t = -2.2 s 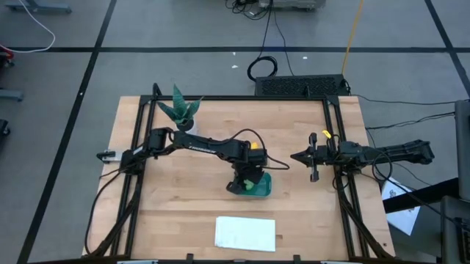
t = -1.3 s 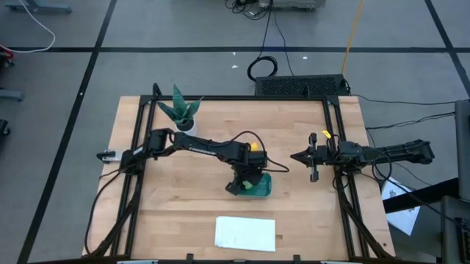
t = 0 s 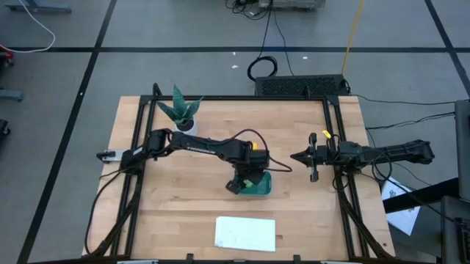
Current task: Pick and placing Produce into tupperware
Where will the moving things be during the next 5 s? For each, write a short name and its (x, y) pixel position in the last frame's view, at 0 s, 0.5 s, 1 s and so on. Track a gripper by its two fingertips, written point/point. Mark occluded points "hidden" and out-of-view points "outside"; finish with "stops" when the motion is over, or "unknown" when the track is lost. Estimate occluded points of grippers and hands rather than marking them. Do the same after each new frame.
robot's left gripper: (253, 178)/(246, 187) (253, 178)/(246, 187) (251, 178)/(244, 187) (251, 179)/(244, 187) (251, 178)/(243, 188) (253, 177)/(244, 187) (254, 176)/(245, 186) (252, 159)/(246, 169) (248, 157)/(248, 157) (247, 162)/(247, 162) (245, 161)/(245, 161)

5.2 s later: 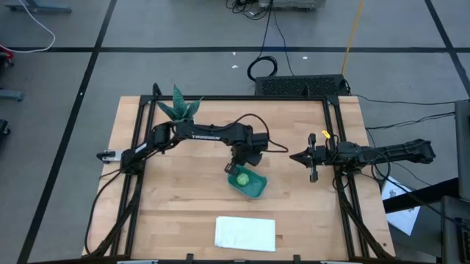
green toy cabbage: (242, 179) (242, 182) (242, 184) (242, 187) stops
robot's left gripper: (243, 163)/(243, 163) (240, 170)/(240, 170) (240, 171)/(240, 172) (240, 174)/(240, 174) (241, 176)/(241, 176) (246, 162)/(246, 162) (247, 138)/(247, 138) (213, 135)/(213, 135) (216, 148)/(216, 148) (197, 131)/(197, 131) (198, 154)/(198, 154)

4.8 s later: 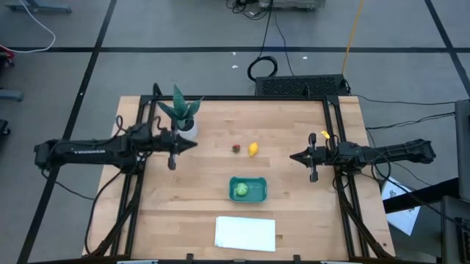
robot's left gripper: (198, 145)/(198, 145) (194, 154)/(194, 154) (192, 150)/(192, 150) (192, 148)/(192, 149) stops
robot's right gripper: (290, 157)/(290, 157) (290, 156)/(290, 156) (290, 156)/(290, 156) (291, 150)/(291, 150) (285, 139)/(285, 139) (262, 127)/(262, 127) (254, 124)/(254, 124) (259, 133)/(259, 133) (256, 134)/(253, 131) (259, 142)/(247, 135) (260, 149)/(249, 141)

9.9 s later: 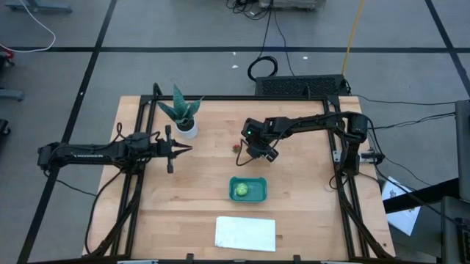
yellow lemon: hidden hidden (261, 134) (272, 141) (274, 147) (268, 153) (261, 160) (260, 167) (257, 173) (252, 173) (252, 177)
robot's right gripper: (254, 152)/(248, 145) (253, 146)/(247, 138) (262, 139)/(258, 128) (275, 145)/(272, 134) (276, 152)/(273, 142) (270, 153)/(265, 144) (263, 164)/(258, 156) (260, 168)/(256, 160) (259, 178)/(253, 170) (252, 176)/(246, 168) (256, 183)/(248, 176)

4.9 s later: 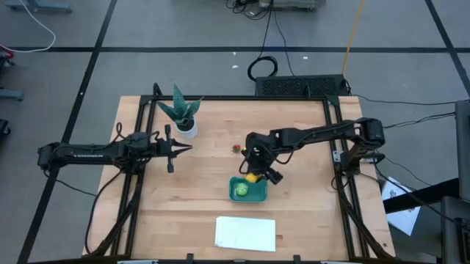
yellow lemon: (252, 177) (252, 180) (252, 183) (252, 186) (252, 188) (253, 189) hidden hidden hidden (253, 180) (253, 180)
robot's right gripper: (254, 181)/(247, 174) (255, 186)/(248, 179) (254, 187)/(247, 180) (254, 190)/(247, 183) (255, 191)/(249, 184) (255, 194)/(249, 187) (256, 194)/(248, 186) (256, 193)/(248, 185) (253, 187)/(245, 178) (251, 174)/(247, 168) (253, 166)/(253, 166)

